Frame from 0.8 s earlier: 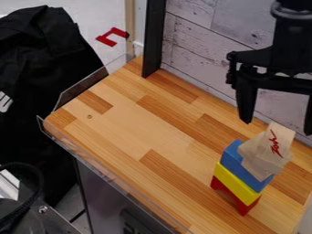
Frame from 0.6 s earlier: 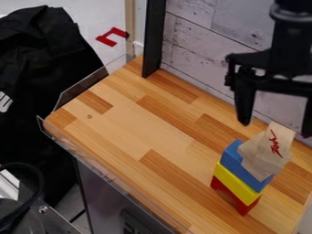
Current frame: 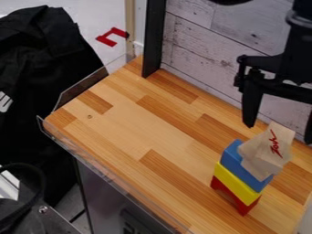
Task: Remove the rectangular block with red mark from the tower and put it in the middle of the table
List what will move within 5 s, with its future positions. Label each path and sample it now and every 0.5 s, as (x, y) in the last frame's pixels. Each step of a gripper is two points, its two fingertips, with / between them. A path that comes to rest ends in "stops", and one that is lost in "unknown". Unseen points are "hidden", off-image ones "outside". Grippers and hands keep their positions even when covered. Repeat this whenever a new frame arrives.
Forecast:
wooden block with red mark: (274, 148) (274, 148) (274, 148) (274, 149) (272, 136) (248, 93) (195, 83) (168, 97) (169, 123) (170, 142) (171, 151)
black robot gripper: (250, 127)/(308, 144) (253, 135)/(310, 154) (250, 154)/(306, 174) (253, 160)/(293, 173) (249, 148)/(287, 158) (224, 108)/(264, 115) (176, 99)/(211, 101) (153, 112)/(183, 113) (158, 139)/(184, 135) (166, 159)/(187, 149) (171, 167)/(191, 150)

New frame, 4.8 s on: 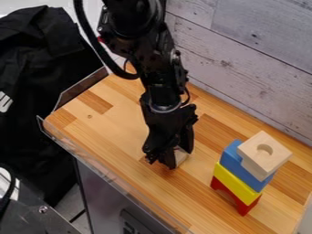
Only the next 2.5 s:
black robot gripper: (172, 169)/(189, 153) (170, 166)/(193, 147) (168, 163)/(197, 140) (177, 123)/(216, 114) (184, 94)/(234, 100) (177, 94)/(225, 106)

